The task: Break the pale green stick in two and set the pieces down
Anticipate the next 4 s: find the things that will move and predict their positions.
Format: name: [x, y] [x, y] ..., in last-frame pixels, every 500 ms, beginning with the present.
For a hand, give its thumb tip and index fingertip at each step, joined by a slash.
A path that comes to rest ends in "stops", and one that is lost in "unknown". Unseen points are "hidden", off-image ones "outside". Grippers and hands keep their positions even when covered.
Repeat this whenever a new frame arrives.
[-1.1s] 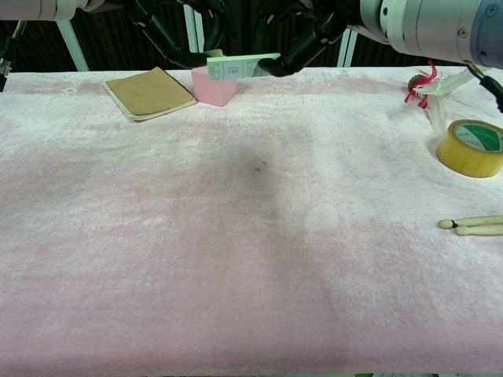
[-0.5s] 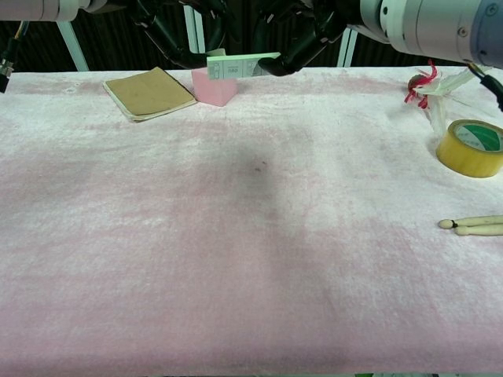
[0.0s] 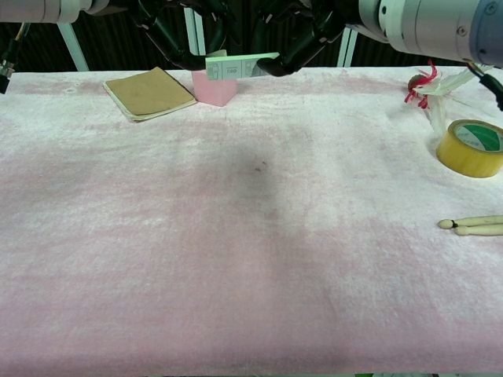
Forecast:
pale green sticky note pad: [242, 66] [256, 70] [292, 71] [351, 97] [352, 160] [351, 204] [354, 210] stops
pale green paper strip: [222, 54] [214, 58] [183, 57] [123, 57] [85, 133] [83, 221] stops
left robot hand: [209, 61]/[211, 52] [206, 60]/[204, 53] [173, 60]/[172, 52] [111, 59]/[109, 51] [76, 133]/[79, 126] [84, 200]/[116, 169] [74, 176]/[92, 110] outside outside
right robot hand: [259, 63]/[257, 54] [273, 68]/[271, 60] [307, 69]/[304, 60] [365, 94]/[362, 86] [365, 159]/[362, 152] [356, 211]/[350, 188] [370, 196]/[364, 124] outside outside

